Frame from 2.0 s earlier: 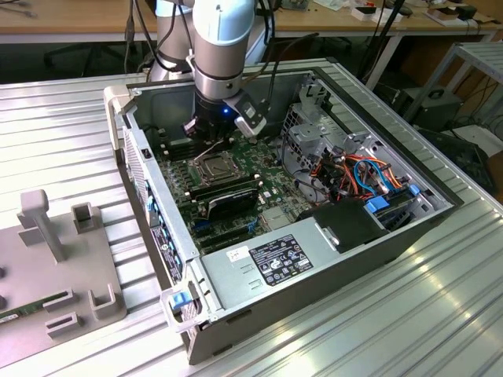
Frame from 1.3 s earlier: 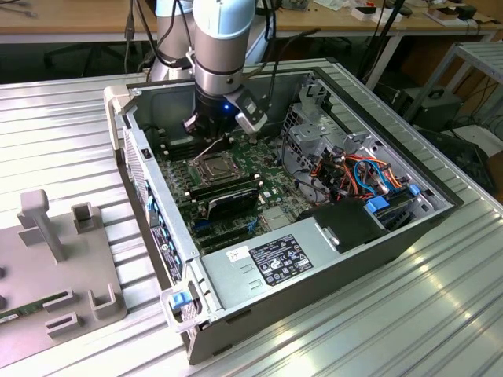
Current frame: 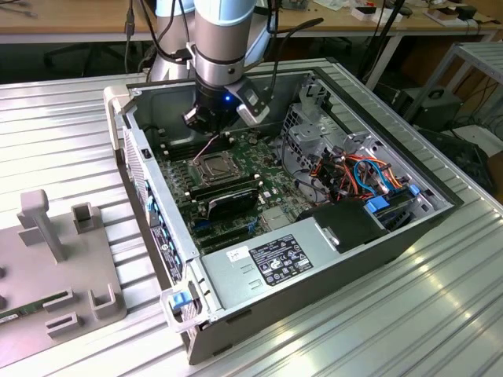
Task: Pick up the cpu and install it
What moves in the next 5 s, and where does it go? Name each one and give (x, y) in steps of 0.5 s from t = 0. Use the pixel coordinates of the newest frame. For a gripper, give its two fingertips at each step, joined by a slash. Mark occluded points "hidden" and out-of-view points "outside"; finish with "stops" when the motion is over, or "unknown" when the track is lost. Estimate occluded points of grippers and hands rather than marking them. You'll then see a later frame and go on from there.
gripper: (215, 143)/(215, 143) (212, 142)/(211, 142) (208, 142)/(207, 143) (204, 143)/(204, 143) (203, 144)/(203, 144) stops

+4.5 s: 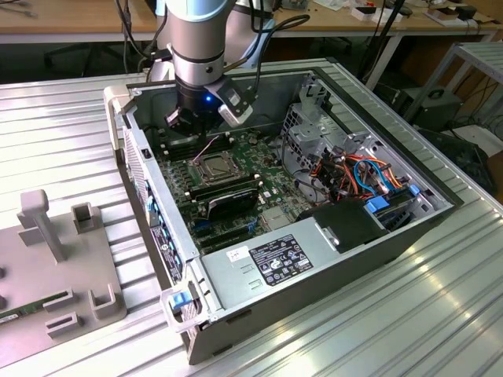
gripper: (202, 146)/(202, 146) (203, 147)/(202, 147) (203, 148)/(203, 148) (205, 148)/(205, 148) (205, 148)/(205, 148) (205, 149)/(205, 149) (206, 150)/(205, 151) (207, 151)/(207, 151) (209, 151)/(209, 151) stops

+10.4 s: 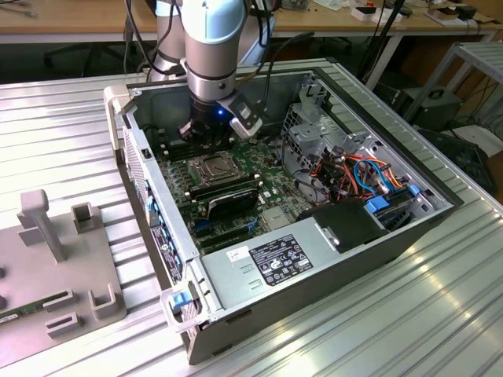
gripper: (212, 154)/(212, 155) (213, 152)/(212, 152) (213, 148)/(213, 148) (214, 144)/(214, 144) (214, 143)/(214, 143) (211, 144)/(211, 144) (207, 145)/(207, 145) (208, 142)/(207, 142) (210, 142)/(210, 142) (213, 146)/(213, 146) (214, 147)/(213, 147)

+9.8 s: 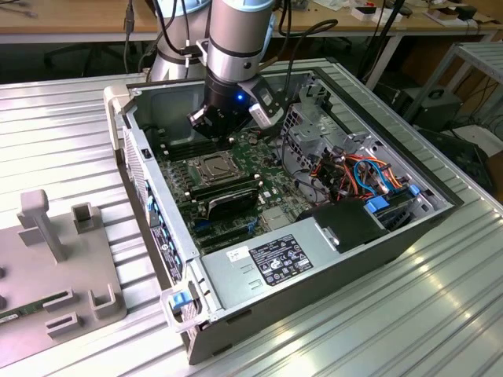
gripper: (220, 150)/(220, 150) (220, 150)/(220, 150) (221, 150)/(221, 150) (224, 149)/(224, 149) (225, 151)/(225, 151) (228, 155)/(228, 155) (231, 160)/(230, 160) (232, 163)/(232, 163) (230, 164)/(229, 164) (227, 165)/(227, 166) (226, 166)/(226, 166)

